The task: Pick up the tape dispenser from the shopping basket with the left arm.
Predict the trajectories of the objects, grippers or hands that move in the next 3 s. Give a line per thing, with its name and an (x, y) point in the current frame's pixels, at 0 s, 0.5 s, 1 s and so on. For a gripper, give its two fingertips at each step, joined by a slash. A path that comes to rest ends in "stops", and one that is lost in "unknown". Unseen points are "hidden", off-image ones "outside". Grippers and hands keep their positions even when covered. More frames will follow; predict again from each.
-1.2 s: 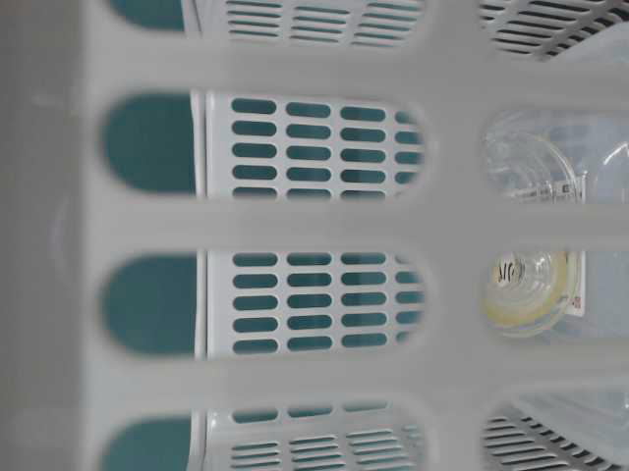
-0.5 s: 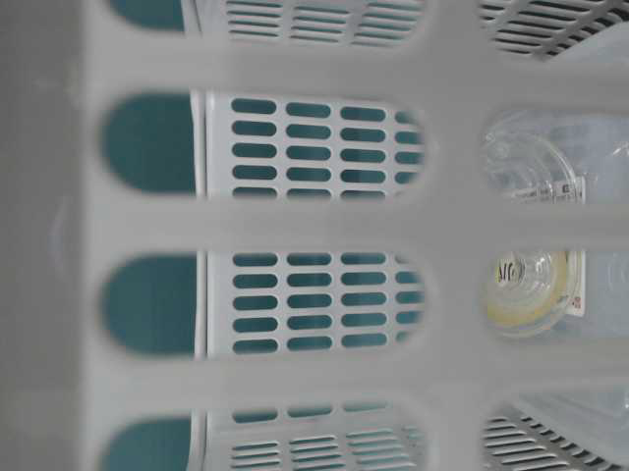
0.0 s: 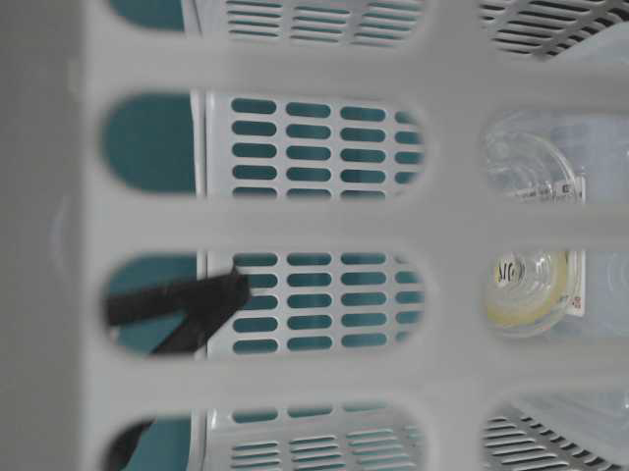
clear tape dispenser: (525, 239) (525, 239) (388, 233) (169, 222) hidden hidden hidden
black gripper: (250, 291)/(236, 269) (460, 269)/(444, 248) (418, 270)/(406, 249) (197, 265)/(187, 245) outside outside outside

